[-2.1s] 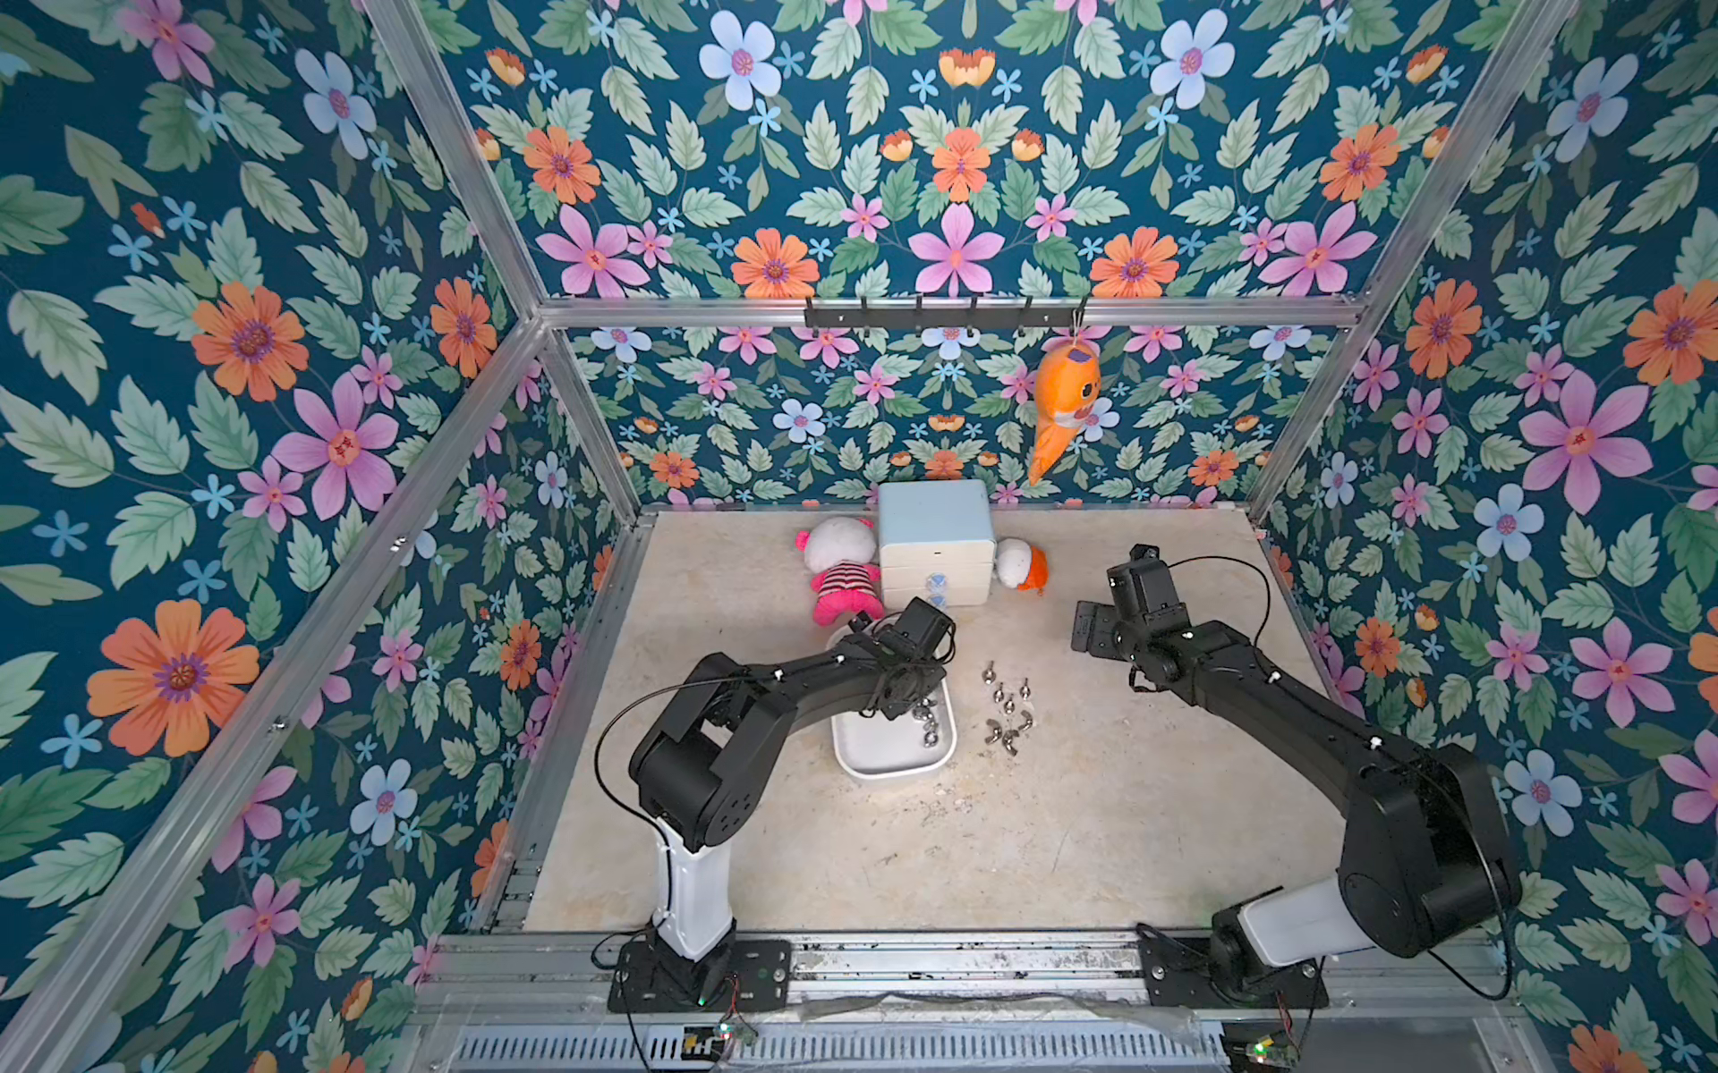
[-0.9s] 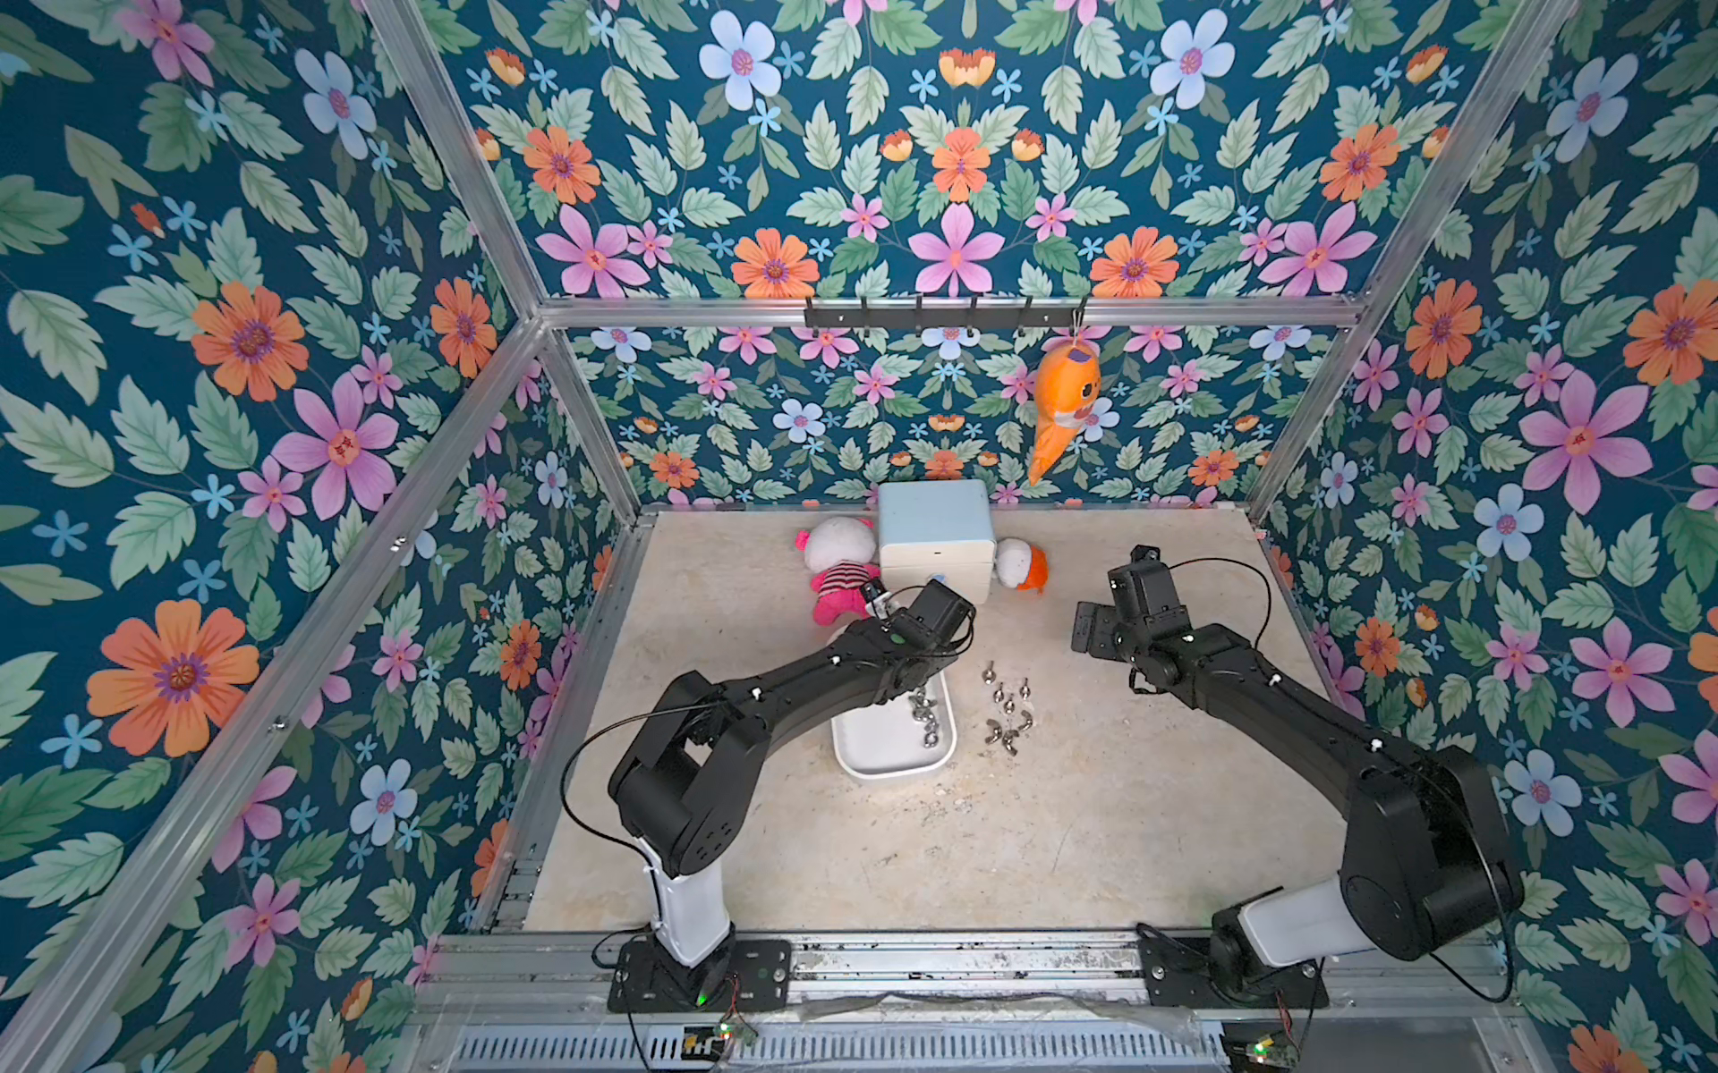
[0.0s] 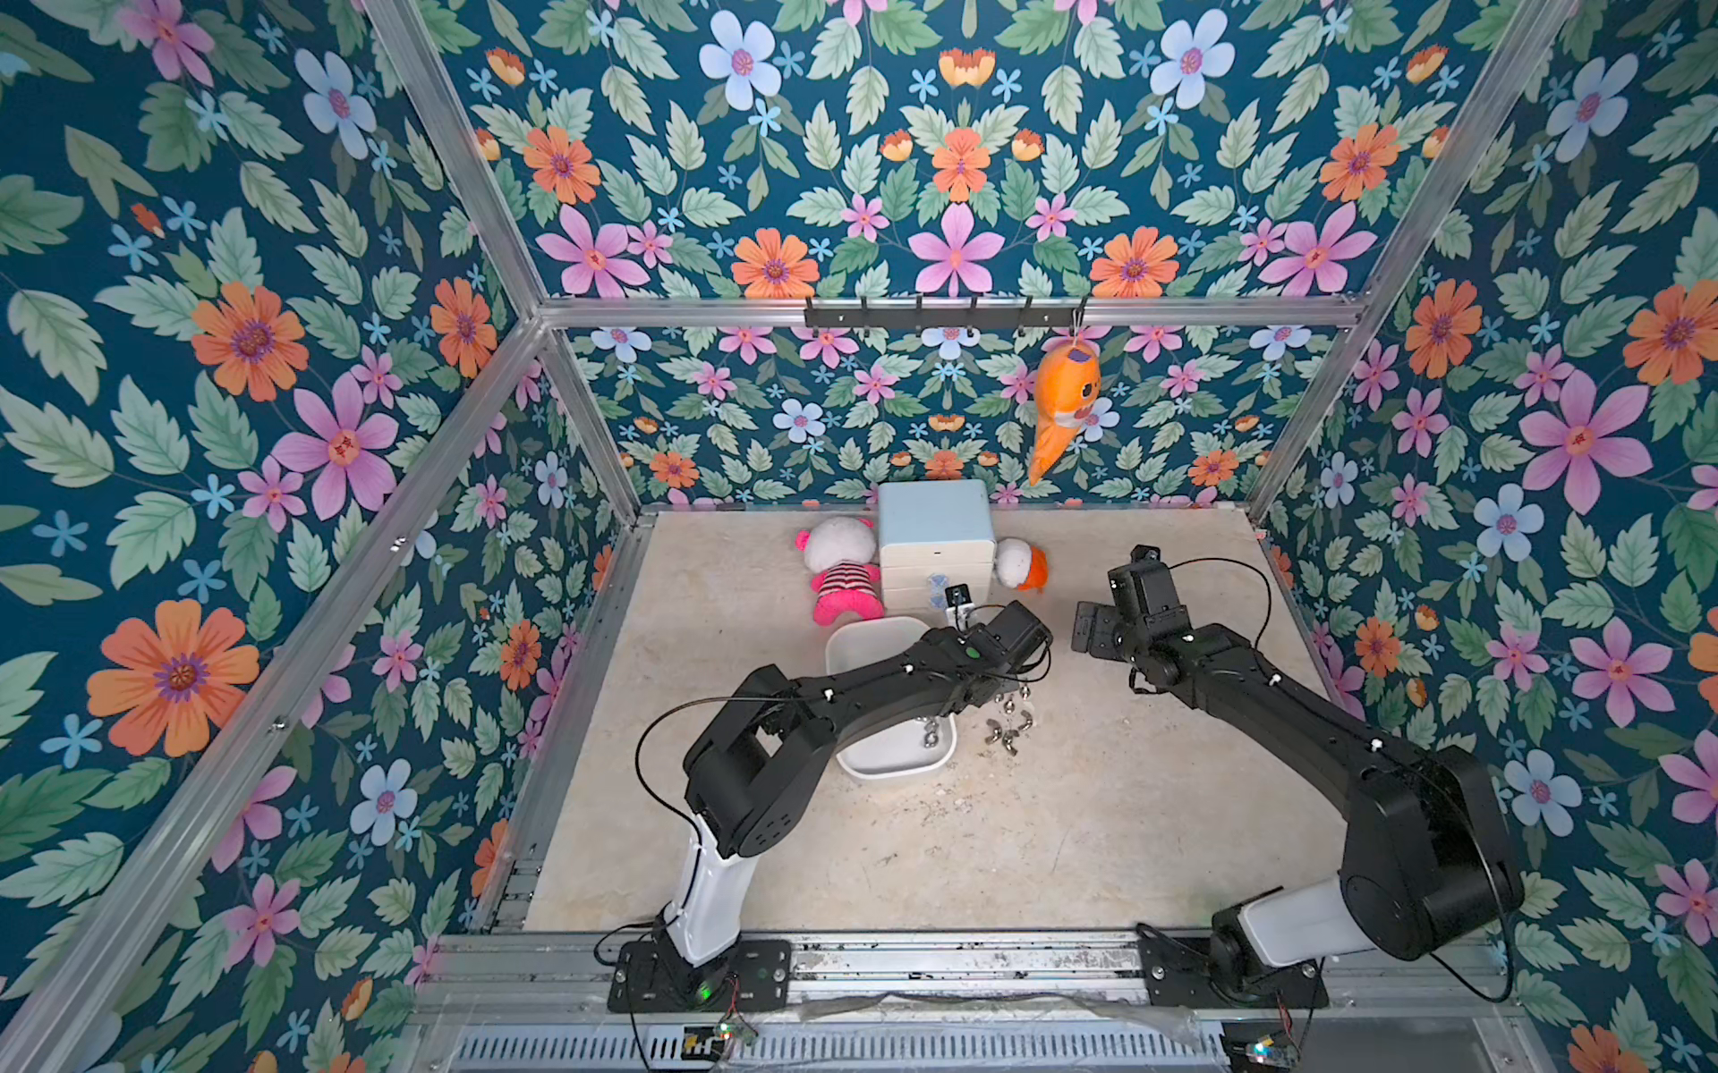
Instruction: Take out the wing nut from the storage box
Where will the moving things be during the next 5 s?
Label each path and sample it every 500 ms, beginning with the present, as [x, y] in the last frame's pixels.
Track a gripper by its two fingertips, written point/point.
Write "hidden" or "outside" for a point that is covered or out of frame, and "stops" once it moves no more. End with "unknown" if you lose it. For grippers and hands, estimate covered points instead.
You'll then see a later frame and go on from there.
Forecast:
left gripper: [974, 689]/[985, 692] [981, 698]/[992, 700] [980, 703]/[991, 705] [977, 703]/[996, 708] [977, 695]/[996, 700] [961, 668]/[980, 673] [913, 668]/[931, 673] [902, 676]/[921, 681] stops

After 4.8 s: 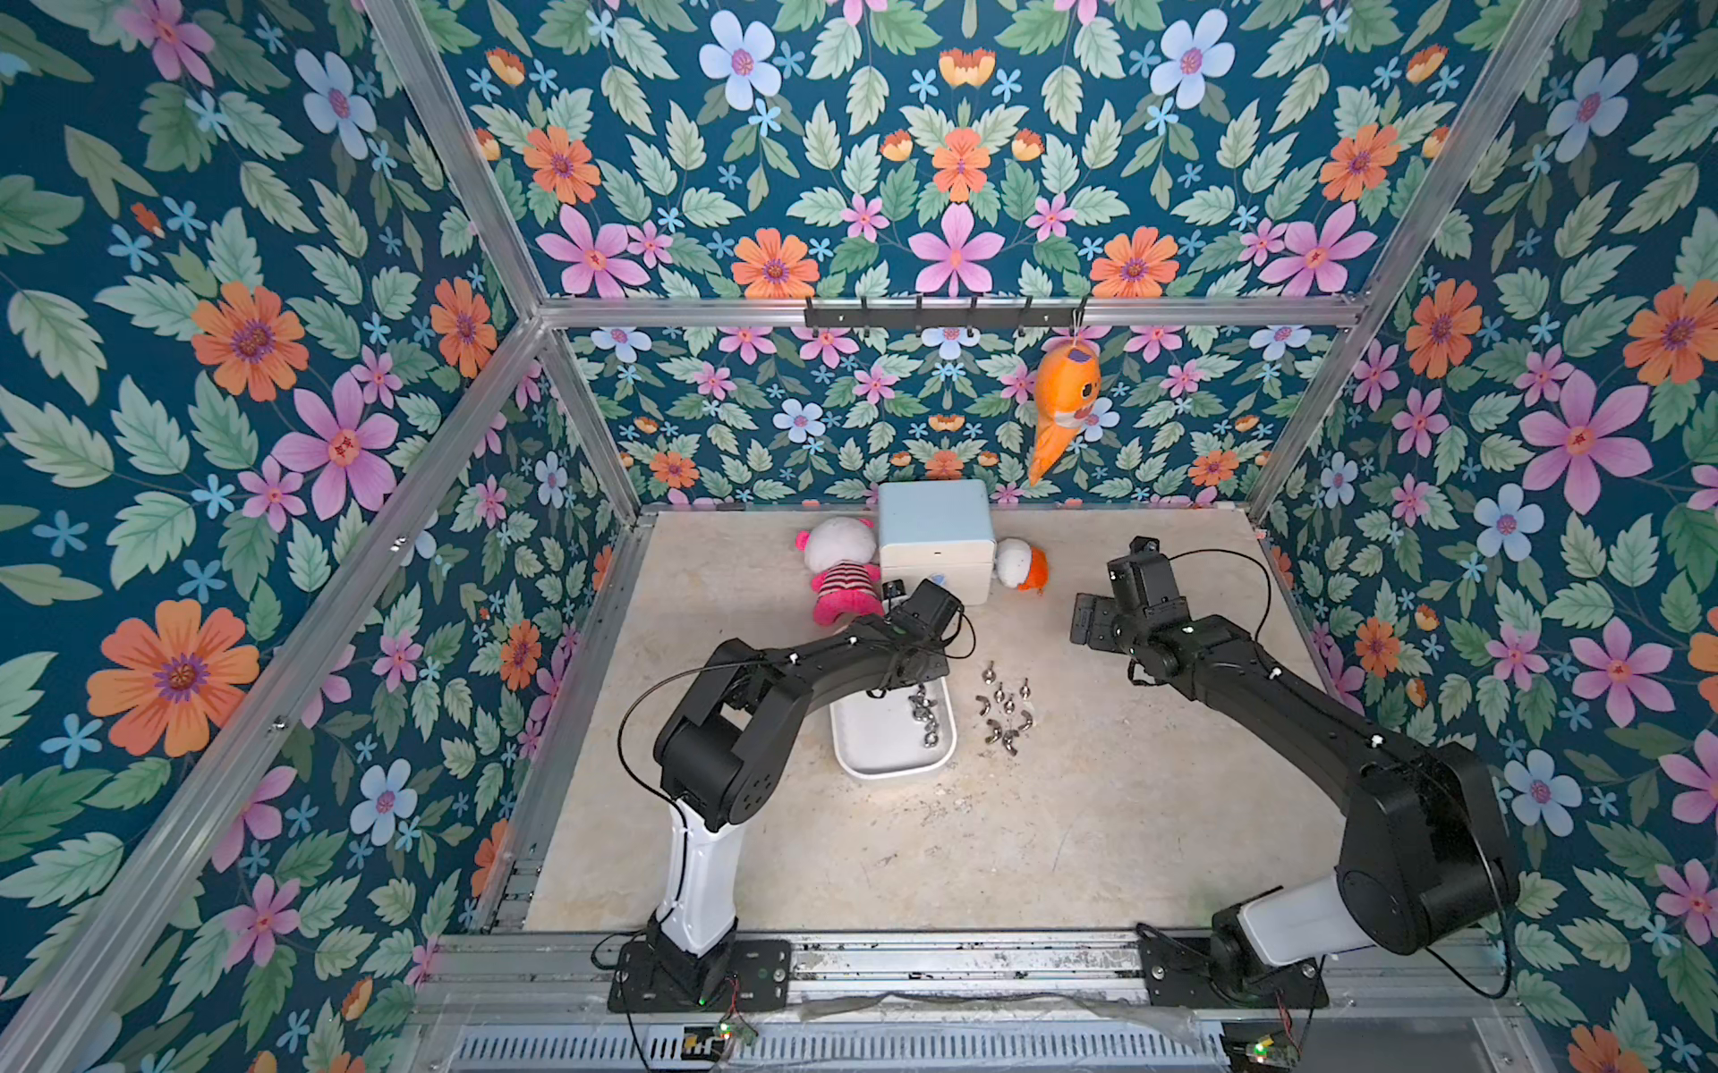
left gripper: [907, 681]/[926, 684] [905, 681]/[923, 684] [902, 681]/[921, 684] [905, 681]/[923, 684] [910, 681]/[923, 684] [912, 681]/[923, 684] [911, 679]/[921, 682] [919, 670]/[930, 672] [951, 664]/[961, 667] [963, 672]/[974, 674] [964, 679]/[974, 682]

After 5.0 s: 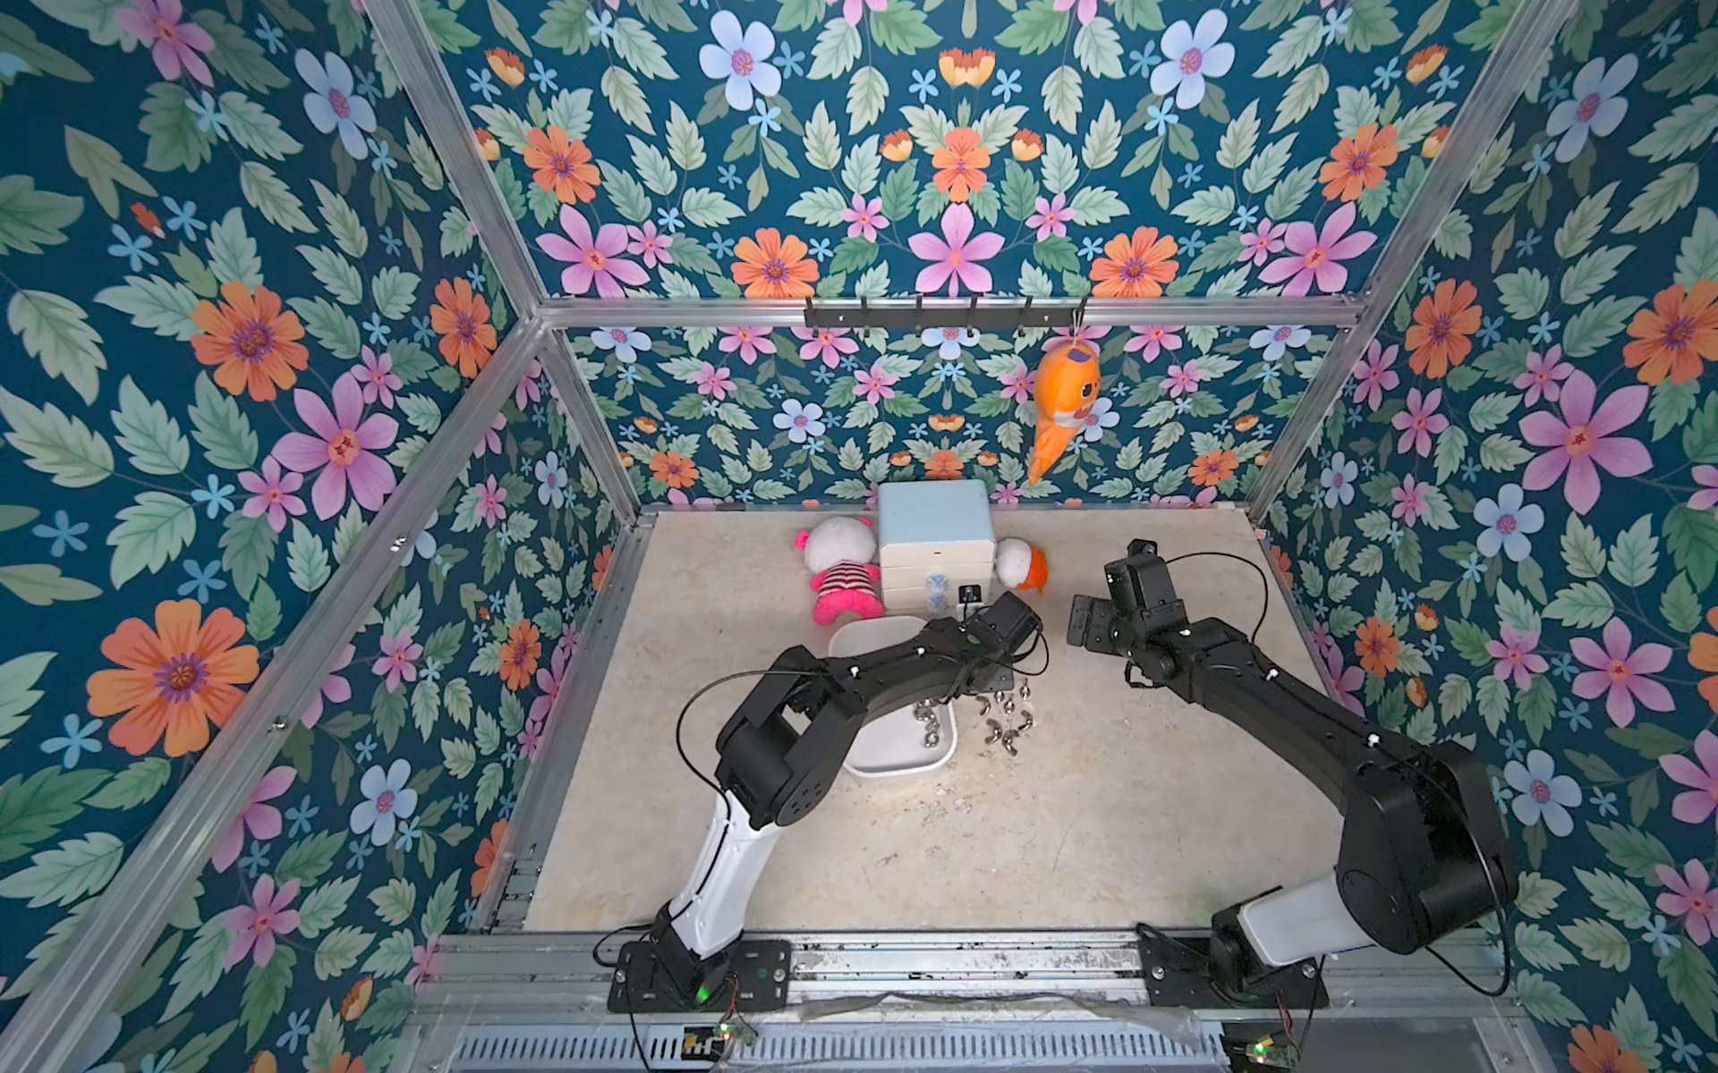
left gripper: [964, 679]/[974, 681] [964, 681]/[974, 684] [948, 689]/[958, 692] [961, 678]/[972, 681] [962, 678]/[977, 681] [951, 675]/[970, 680] [930, 663]/[949, 668] [899, 675]/[918, 680] [893, 701]/[912, 706] [894, 714]/[913, 717] [896, 716]/[913, 719]

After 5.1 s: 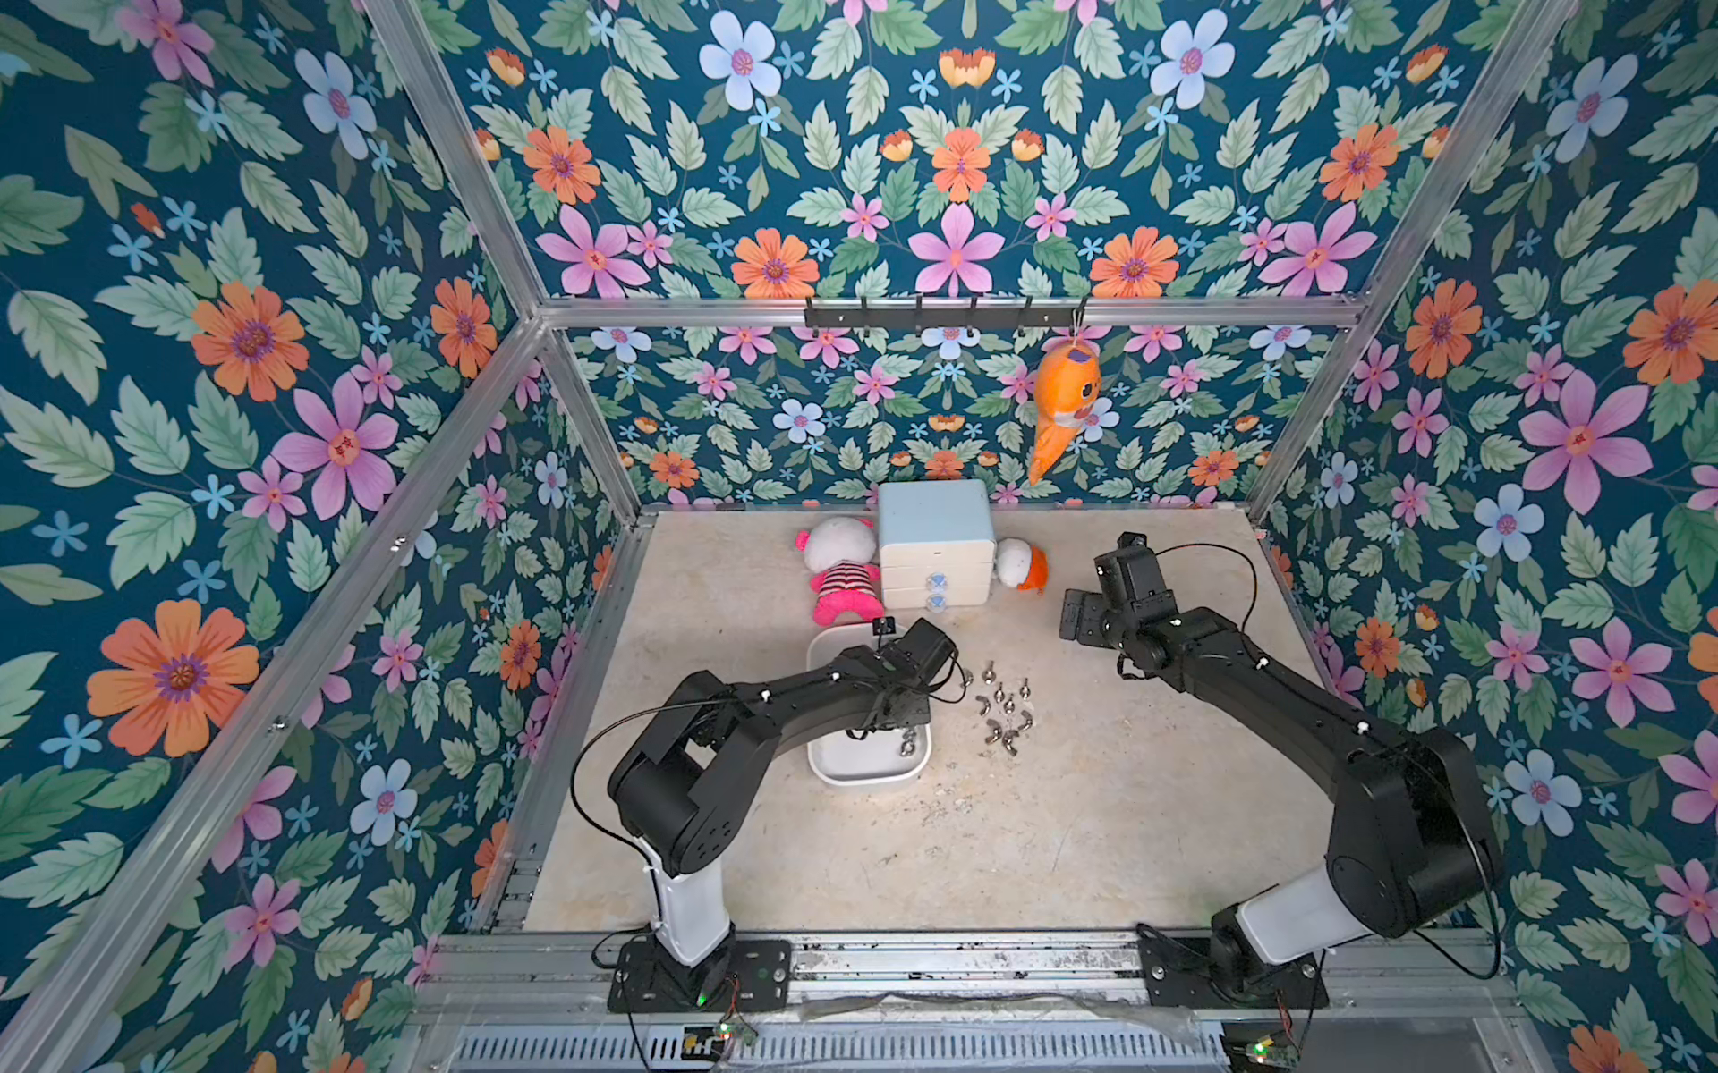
left gripper: [897, 716]/[913, 719] [899, 719]/[910, 722] [899, 719]/[910, 722] [913, 701]/[923, 703] [926, 682]/[937, 685] [959, 681]/[970, 684] [965, 694]/[976, 697] [964, 703]/[974, 705] [963, 703]/[975, 706] [958, 699]/[977, 705] [958, 681]/[977, 687]

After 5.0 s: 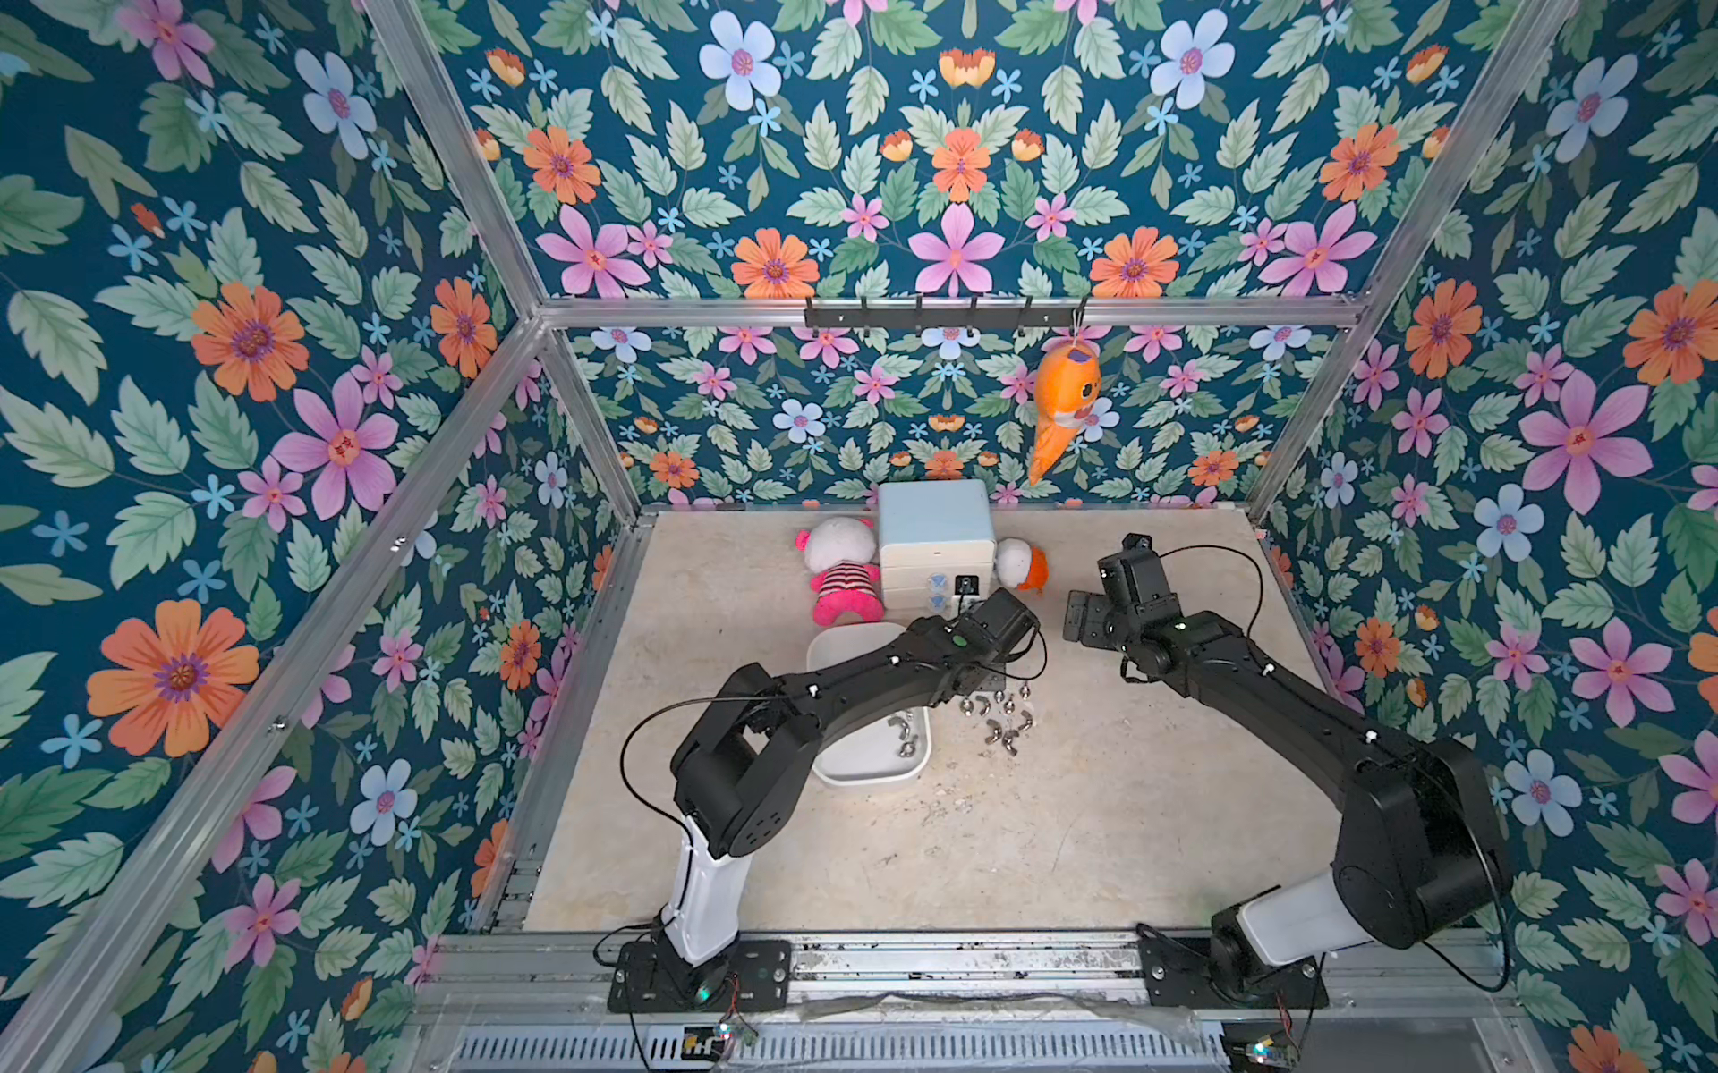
left gripper: [958, 681]/[977, 687] [921, 679]/[940, 684] [892, 698]/[910, 705] [882, 705]/[899, 714] [890, 705]/[906, 714] [893, 705]/[907, 714] [898, 705]/[907, 711] [897, 703]/[905, 709] [891, 684]/[899, 689] [940, 665]/[948, 671] [953, 663]/[964, 668]

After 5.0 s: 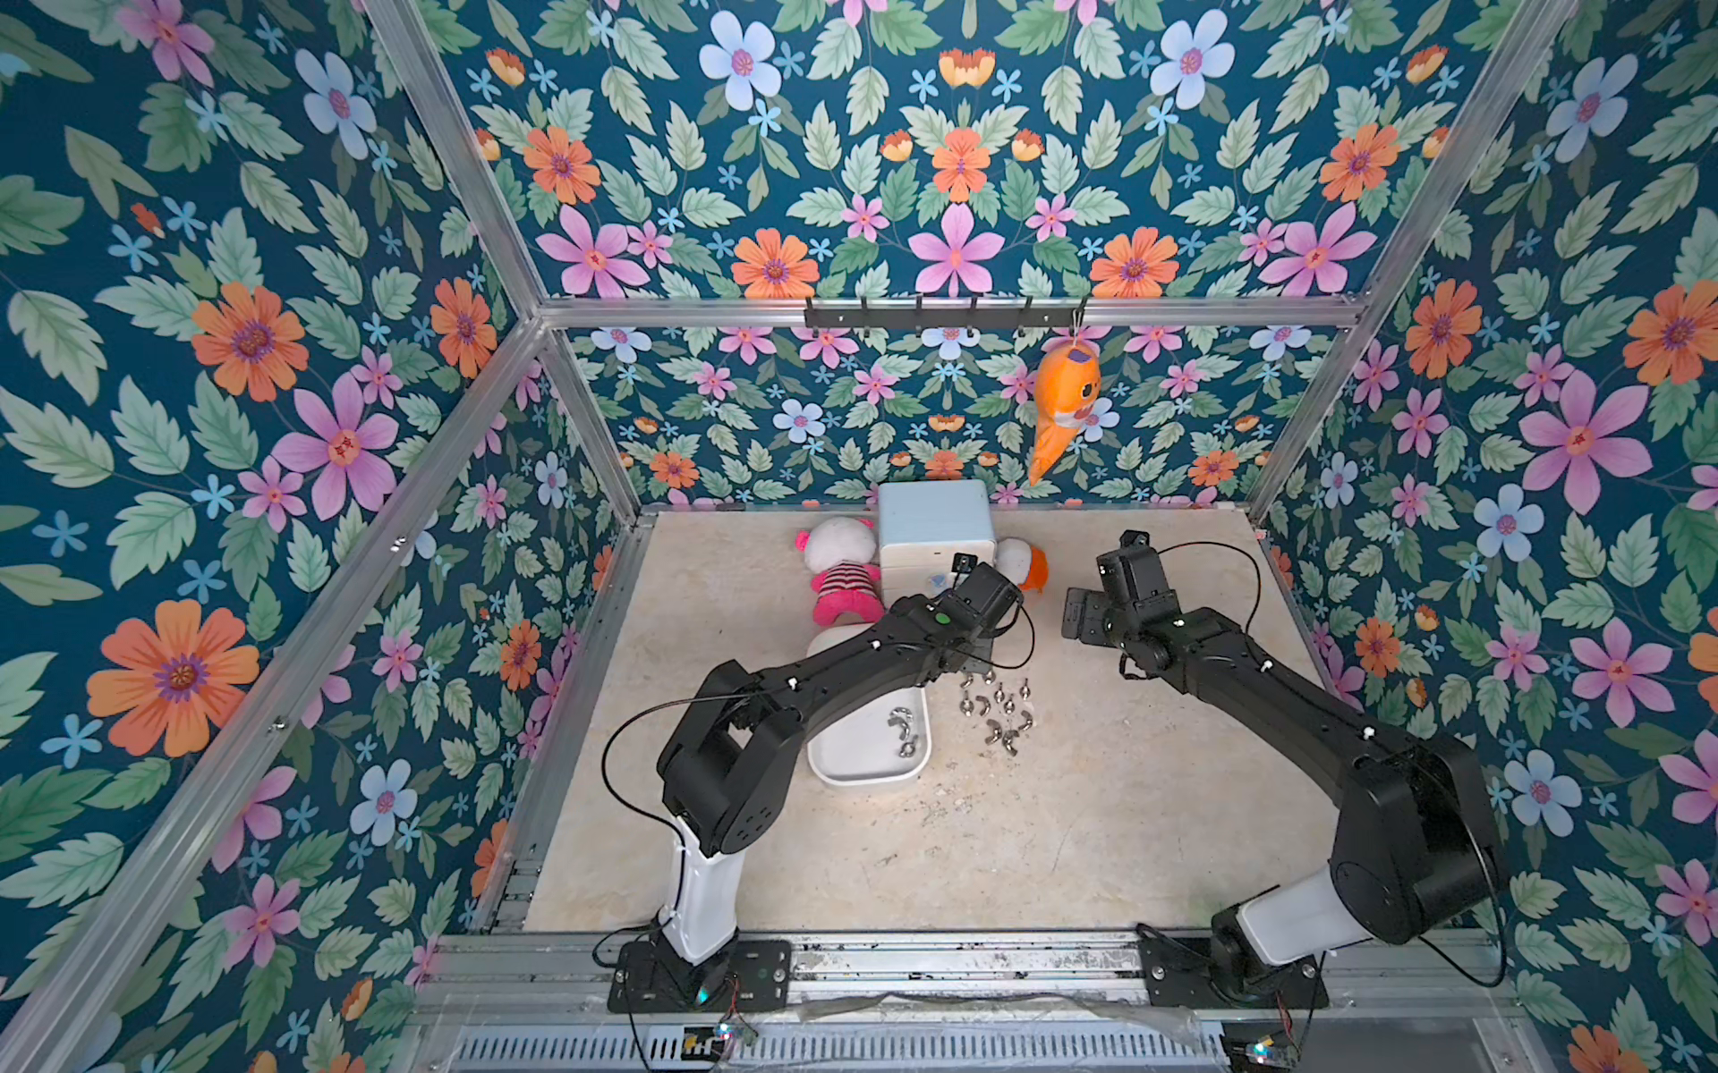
left gripper: [953, 663]/[964, 668] [953, 678]/[964, 683] [952, 686]/[963, 692] [950, 689]/[960, 695] [948, 689]/[959, 695] [941, 689]/[956, 695] [946, 681]/[964, 686] [928, 664]/[947, 669] [886, 677]/[905, 683] [870, 699]/[889, 704] [875, 708]/[894, 714]

